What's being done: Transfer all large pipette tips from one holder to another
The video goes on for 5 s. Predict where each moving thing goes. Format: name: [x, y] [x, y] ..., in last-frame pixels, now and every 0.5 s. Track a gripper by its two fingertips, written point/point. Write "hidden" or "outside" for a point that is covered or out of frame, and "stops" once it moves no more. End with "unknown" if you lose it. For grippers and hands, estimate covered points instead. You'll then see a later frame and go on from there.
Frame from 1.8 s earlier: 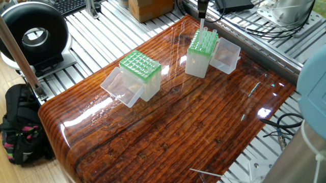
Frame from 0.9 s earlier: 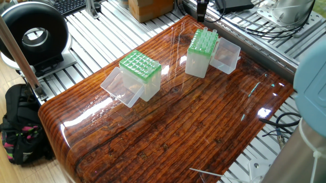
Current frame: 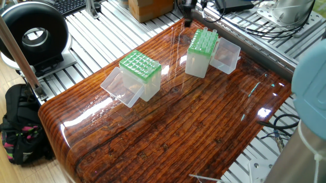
gripper: [187, 28]/[189, 22] [168, 39]/[171, 34] [154, 52]/[159, 46] [151, 58]/[156, 52] [152, 63]/[157, 58] [154, 66]/[159, 61] [153, 66]/[158, 61] [152, 67]/[157, 62] [152, 67]/[157, 63] [153, 67]/[156, 64] [155, 66]/[156, 64]

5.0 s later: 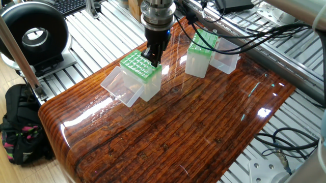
clear large pipette tip: [156, 78] [158, 72] [160, 66] [161, 60] [163, 53] [165, 47] [171, 39] [177, 32] [178, 31] [179, 30] [187, 15]
gripper: [155, 66]/[156, 64] [156, 63]/[157, 62] [156, 57]/[157, 56] [158, 48]/[159, 47] [159, 39]/[160, 38] [160, 31]/[161, 30] [166, 23]/[166, 22] [175, 15]/[176, 14] [175, 15]/[175, 14] [178, 4]/[179, 4] outside

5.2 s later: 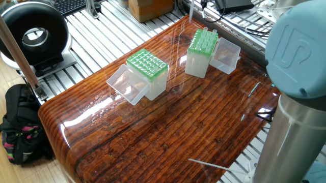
clear large pipette tip: [192, 6] [200, 9] [200, 10] [200, 10] [199, 20] [198, 37] [197, 44] stops
gripper: outside outside [201, 2]/[201, 2] [201, 4]/[201, 3] [201, 5]/[201, 3] [200, 7]/[202, 3] [200, 8]/[201, 3] [192, 7]/[193, 3] [173, 19]/[176, 16] [164, 33]/[167, 31] [163, 35]/[166, 30]

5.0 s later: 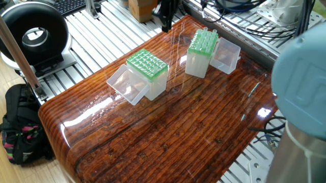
gripper: [163, 35]/[166, 30] [152, 44]/[155, 40] [143, 58]/[148, 52] [147, 65]/[152, 57] [151, 68]/[156, 62] [152, 71]/[157, 64] [153, 72]/[158, 66] [153, 72]/[158, 66] [153, 71]/[156, 68] [154, 70]/[155, 68] [152, 64]/[153, 63]

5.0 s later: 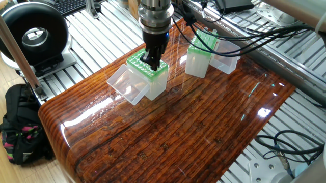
clear large pipette tip: [155, 81] [155, 81] [155, 81] [155, 52] [164, 44] [168, 41] [168, 41] [187, 25] [196, 21] [198, 20] [198, 19]
gripper: [152, 64]/[153, 63] [146, 51]/[147, 50] [149, 41]/[150, 40] [153, 35]/[154, 35] [161, 27]/[161, 26] [168, 23]/[168, 23] [171, 19]/[171, 19] [186, 7]/[186, 7] [197, 4]/[197, 4] [199, 1]/[199, 1] [199, 5]/[199, 5]

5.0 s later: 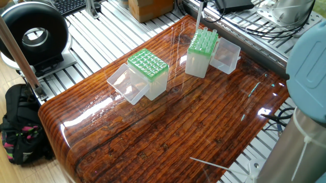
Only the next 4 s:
clear large pipette tip: [198, 19] [199, 23] [199, 25] [199, 25] [199, 25] [199, 25] [198, 32] [196, 49] [196, 49]
gripper: [199, 5]/[199, 5] [199, 8]/[199, 7] [199, 9]/[200, 9] [199, 12]/[200, 8] [199, 13]/[201, 7] [189, 7]/[189, 7] [153, 19]/[154, 19] [140, 29]/[140, 29] [139, 32]/[140, 32]

